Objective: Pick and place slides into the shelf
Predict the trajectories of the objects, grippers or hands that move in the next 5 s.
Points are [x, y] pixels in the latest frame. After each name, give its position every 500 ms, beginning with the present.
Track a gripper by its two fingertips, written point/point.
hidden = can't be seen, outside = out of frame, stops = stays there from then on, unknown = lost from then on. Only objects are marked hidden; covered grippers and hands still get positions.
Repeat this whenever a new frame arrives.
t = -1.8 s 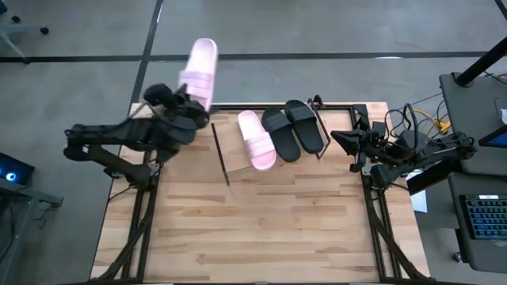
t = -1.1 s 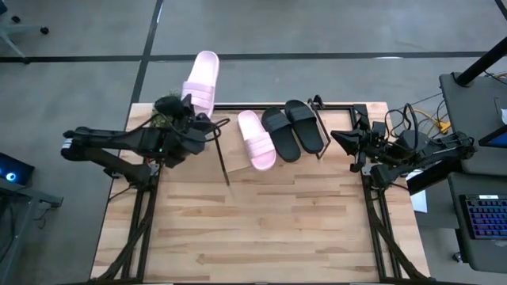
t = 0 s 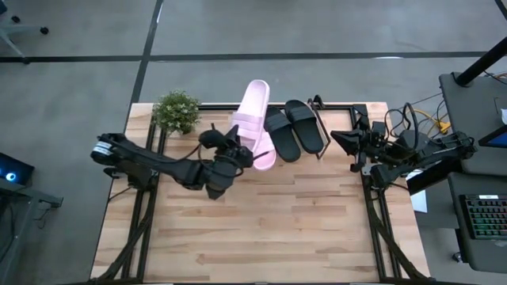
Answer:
pink slide sandal: [250, 117] [252, 120] [254, 121] [261, 131] [263, 134] [264, 134] [263, 134] [263, 134] [262, 132] [263, 128] [266, 124]
robot's left gripper: [237, 124]/[237, 124] [238, 127]/[238, 127] [238, 128]/[238, 128] [243, 138]/[243, 138] [247, 141]/[247, 141] [247, 141]/[247, 141] [247, 141]/[247, 141] [247, 141]/[247, 141] [248, 141]/[248, 141] [247, 140]/[249, 143] [240, 135]/[246, 141]
robot's right gripper: [330, 133]/[330, 133] [325, 141]/[324, 135] [311, 124]/[309, 123] [295, 121]/[294, 123] [278, 122]/[282, 122] [275, 120]/[280, 121] [274, 119]/[278, 120] [273, 120]/[275, 121] [274, 119]/[275, 119] [275, 114]/[276, 115] [277, 111]/[278, 111]

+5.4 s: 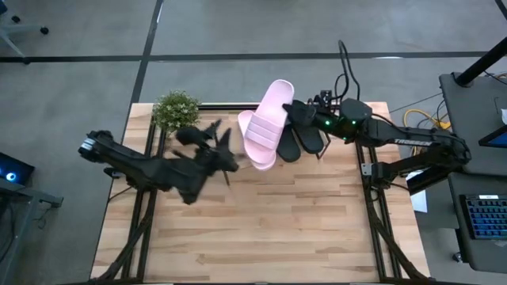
pink slide sandal: [269, 121] [269, 121] [270, 119] [270, 118] [270, 118] [270, 119] [268, 118] [263, 116] [257, 114] [250, 111] [247, 111]
robot's left gripper: [220, 119]/[228, 127] [153, 101]/[163, 112] [109, 170]/[99, 189] [131, 190]/[118, 207] [226, 157]/[222, 171] [186, 107]/[187, 120] [164, 112]/[168, 119] [174, 110]/[181, 117] [181, 109]/[189, 118] [211, 139]/[217, 146] [234, 154]/[238, 160]
robot's right gripper: [283, 105]/[283, 105] [284, 105]/[284, 105] [285, 103]/[286, 103] [286, 102]/[286, 102] [285, 102]/[286, 102] [286, 102]/[286, 102] [283, 103]/[283, 103] [277, 103]/[277, 103] [268, 98]/[268, 98] [253, 92]/[254, 92] [257, 92]/[257, 92]

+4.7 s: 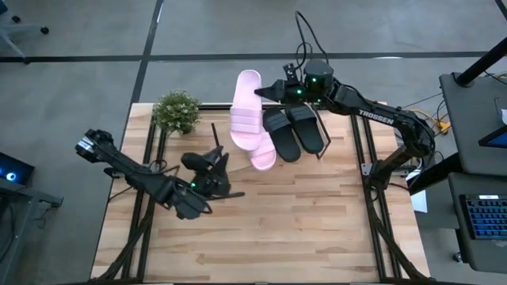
pink slide sandal: [246, 110] [248, 112] [250, 114] [250, 116] [250, 118] [251, 118] [251, 118] [250, 120] [259, 131] [266, 142] [264, 146]
robot's left gripper: [222, 147]/[227, 153] [242, 156]/[245, 161] [249, 153]/[252, 159] [249, 146]/[252, 152] [249, 144]/[251, 147] [250, 145]/[251, 145] [250, 144]/[251, 145] [249, 143]/[250, 144] [252, 146]/[252, 147] [265, 168]/[266, 169] [263, 171]/[263, 171]
robot's right gripper: [255, 93]/[255, 93] [256, 93]/[256, 93] [258, 94]/[258, 94] [258, 96]/[258, 96] [257, 99]/[257, 100] [256, 102]/[257, 102] [257, 100]/[258, 101] [260, 93]/[261, 94] [279, 75]/[279, 76] [290, 78]/[290, 78] [288, 82]/[288, 82]

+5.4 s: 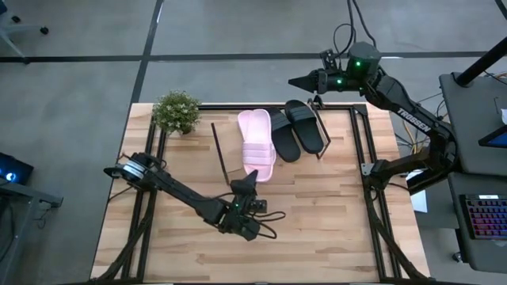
pink slide sandal: [258, 146] [252, 141] [251, 136] [250, 131] [249, 126] [250, 128] [250, 129] [250, 130] [248, 130] [249, 129] [250, 123]
robot's left gripper: [257, 170]/[257, 170] [251, 166]/[251, 166] [250, 161]/[250, 162] [250, 156]/[251, 157] [248, 152]/[248, 152] [248, 154]/[248, 155] [248, 155]/[248, 155] [248, 156]/[248, 157] [246, 156]/[247, 156] [243, 151]/[247, 155] [235, 145]/[241, 151]
robot's right gripper: [288, 82]/[288, 82] [288, 82]/[288, 82] [290, 86]/[289, 84] [300, 125]/[297, 112] [290, 155]/[287, 144] [274, 156]/[271, 147] [264, 161]/[261, 153] [259, 158]/[256, 150] [256, 155]/[255, 154] [256, 153]/[255, 151] [255, 147]/[255, 146]

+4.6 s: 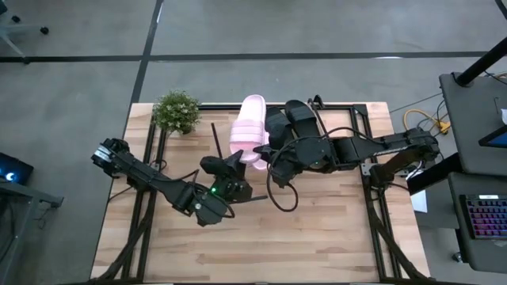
pink slide sandal: [249, 129] [250, 123] [248, 129] [240, 140] [237, 147] [233, 145] stops
robot's left gripper: [242, 150]/[246, 154] [232, 142]/[238, 149] [203, 123]/[211, 131] [177, 109]/[187, 118] stops
robot's right gripper: [255, 152]/[255, 150] [256, 146]/[256, 144] [259, 151]/[259, 149] [254, 160]/[254, 159] [253, 165]/[252, 163] [247, 158]/[246, 156] [245, 160]/[244, 159] [246, 161]/[245, 158] [247, 166]/[245, 159] [250, 167]/[246, 158] [252, 169]/[248, 154]

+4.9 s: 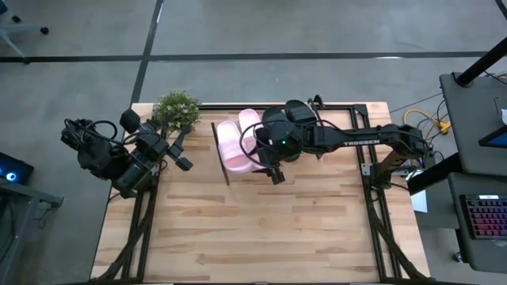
robot's right gripper: [252, 170]/[248, 157] [250, 169]/[246, 152] [248, 166]/[247, 151] [245, 156]/[246, 151] [242, 164]/[242, 164] [243, 167]/[243, 167] [239, 167]/[239, 167] [246, 159]/[246, 159] [262, 149]/[261, 142] [266, 157]/[265, 145] [263, 152]/[263, 142]

